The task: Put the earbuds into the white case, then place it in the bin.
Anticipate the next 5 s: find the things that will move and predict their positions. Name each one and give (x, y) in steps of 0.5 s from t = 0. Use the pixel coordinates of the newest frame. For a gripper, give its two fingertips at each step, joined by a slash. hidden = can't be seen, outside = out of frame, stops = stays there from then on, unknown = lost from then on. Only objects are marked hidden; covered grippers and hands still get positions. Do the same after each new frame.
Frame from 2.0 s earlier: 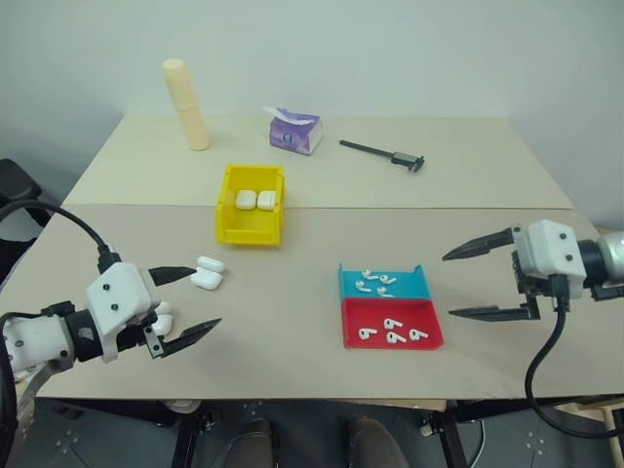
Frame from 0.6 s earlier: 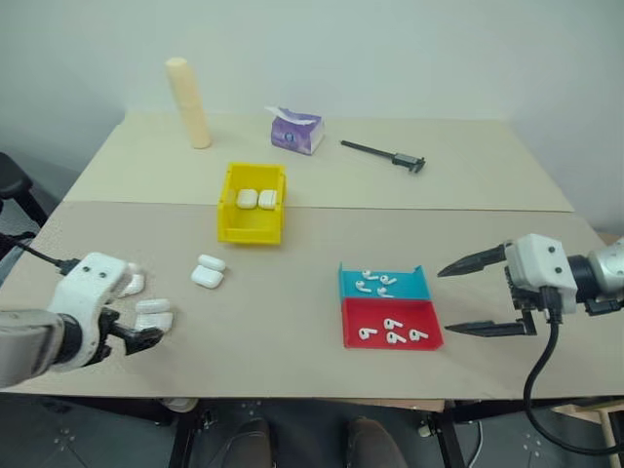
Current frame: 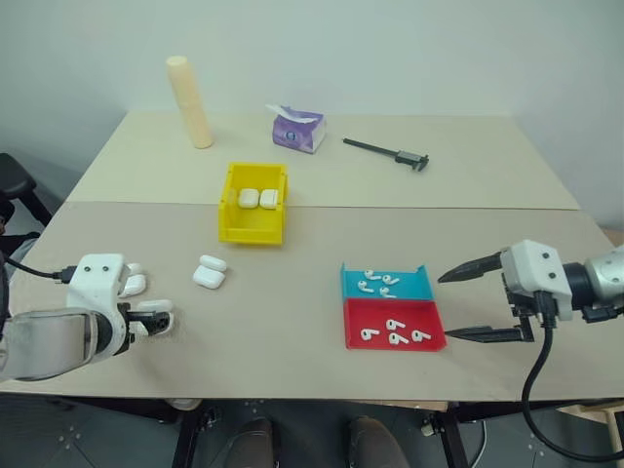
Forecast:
white earbud charging case: (156, 317) (156, 317) (162, 314) (159, 306) (164, 279) (275, 232) (274, 266) (272, 299) (274, 307) (276, 309) (278, 311)
left gripper: (128, 311)/(170, 320) (138, 312)/(179, 314) (147, 311)/(187, 314) (142, 306)/(181, 310) (146, 284)/(183, 290) (263, 225)/(294, 246) (262, 256)/(294, 283) (261, 287)/(294, 320) (262, 294)/(296, 328) (265, 295)/(298, 329) (266, 297)/(298, 331)
right gripper: (437, 281)/(444, 333) (441, 288)/(447, 340) (443, 288)/(447, 340) (443, 285)/(446, 338) (443, 276)/(445, 328) (434, 256)/(439, 311) (428, 283)/(431, 328) (422, 309)/(423, 345) (419, 317)/(420, 345) (416, 321)/(418, 344) (414, 326)/(415, 345)

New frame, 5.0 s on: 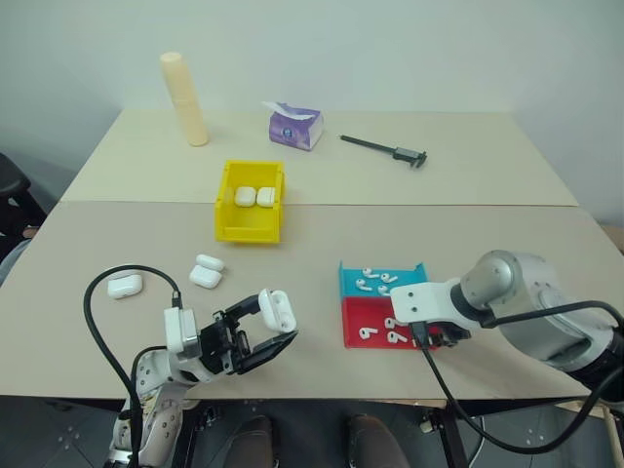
white earbud charging case: (278, 311) (279, 312) (279, 311) (278, 307) (275, 296) (286, 283) (293, 288) (293, 290) (294, 292) (278, 277) (271, 297)
white earbud: (419, 335) (419, 335) (419, 335) (415, 330) (406, 315) (362, 229) (324, 249) (301, 271) (301, 279) (282, 264) (274, 285)
left gripper: (266, 297)/(298, 331) (267, 298)/(299, 332) (268, 298)/(299, 331) (267, 294)/(297, 326) (264, 285)/(294, 316) (273, 266)/(309, 310) (280, 269)/(316, 316) (281, 272)/(317, 320) (282, 274)/(317, 322) (266, 263)/(301, 302) (260, 284)/(293, 318)
right gripper: (414, 326)/(415, 345) (413, 328)/(414, 344) (413, 330)/(414, 341) (411, 325)/(411, 335) (405, 309)/(405, 321) (356, 219)/(353, 240) (314, 238)/(314, 260) (293, 260)/(294, 284) (294, 249)/(298, 293) (335, 242)/(339, 279) (369, 253)/(376, 279)

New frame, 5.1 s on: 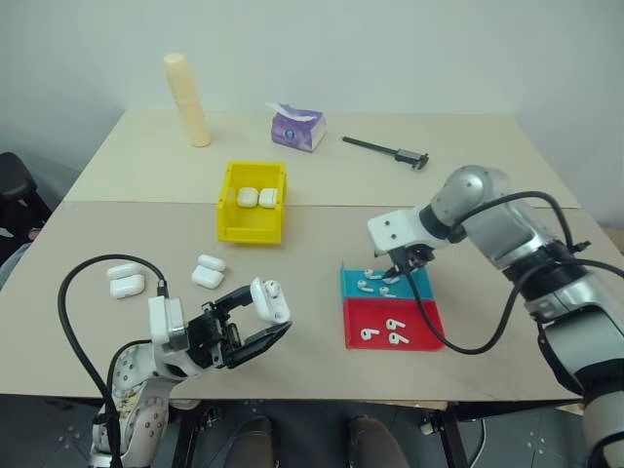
white earbud charging case: (270, 301) (272, 305) (272, 307) (272, 307) (275, 309) (275, 310) (276, 310) (280, 303) (296, 273) (324, 259) (324, 258)
white earbud: (273, 290) (275, 293) (274, 294) (274, 294) (276, 296) (277, 297) (278, 297) (282, 291) (299, 261) (327, 247) (327, 246)
white earbud: (389, 280) (389, 280) (389, 280) (389, 280) (389, 280) (389, 280) (389, 280) (389, 267) (388, 215) (371, 219) (352, 247)
left gripper: (258, 289)/(292, 322) (260, 293)/(293, 327) (260, 294)/(293, 328) (260, 294)/(293, 328) (263, 296)/(295, 330) (264, 297)/(296, 330) (265, 297)/(297, 330) (269, 291)/(300, 324) (284, 260)/(318, 298) (310, 247)/(346, 286) (311, 246)/(347, 284)
right gripper: (375, 255)/(383, 279) (375, 263)/(384, 283) (376, 270)/(386, 288) (377, 271)/(386, 288) (379, 274)/(385, 285) (380, 275)/(385, 284) (380, 276)/(384, 283) (382, 262)/(384, 271) (386, 208)/(381, 223) (372, 208)/(365, 226) (351, 235)/(345, 255)

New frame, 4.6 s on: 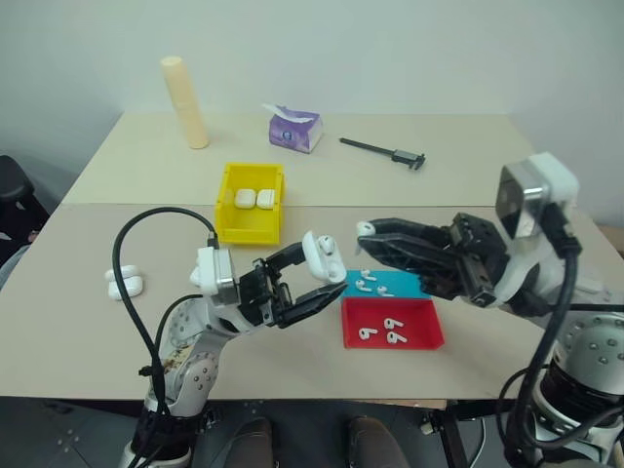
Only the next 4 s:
white earbud charging case: (324, 258) (324, 258) (324, 258) (332, 250) (341, 242) (341, 240) (314, 185) (270, 164) (252, 202)
white earbud: (327, 246) (327, 246) (327, 246) (333, 238) (337, 234) hidden hidden hidden hidden
white earbud: (364, 233) (349, 250) (333, 265) (340, 258) (344, 254) hidden hidden hidden hidden
left gripper: (311, 246)/(347, 284) (311, 246)/(347, 284) (311, 247)/(346, 285) (320, 239)/(352, 273) (330, 231)/(362, 263) (331, 227)/(360, 259) (301, 176)/(332, 200) (257, 165)/(285, 175) (245, 175)/(280, 180)
right gripper: (365, 221)/(357, 240) (348, 238)/(342, 258) (336, 245)/(331, 278) (327, 224)/(324, 239) (314, 227)/(314, 233) (316, 241)/(316, 246) (348, 211)/(348, 215) (374, 208)/(375, 212) (386, 230)/(386, 234)

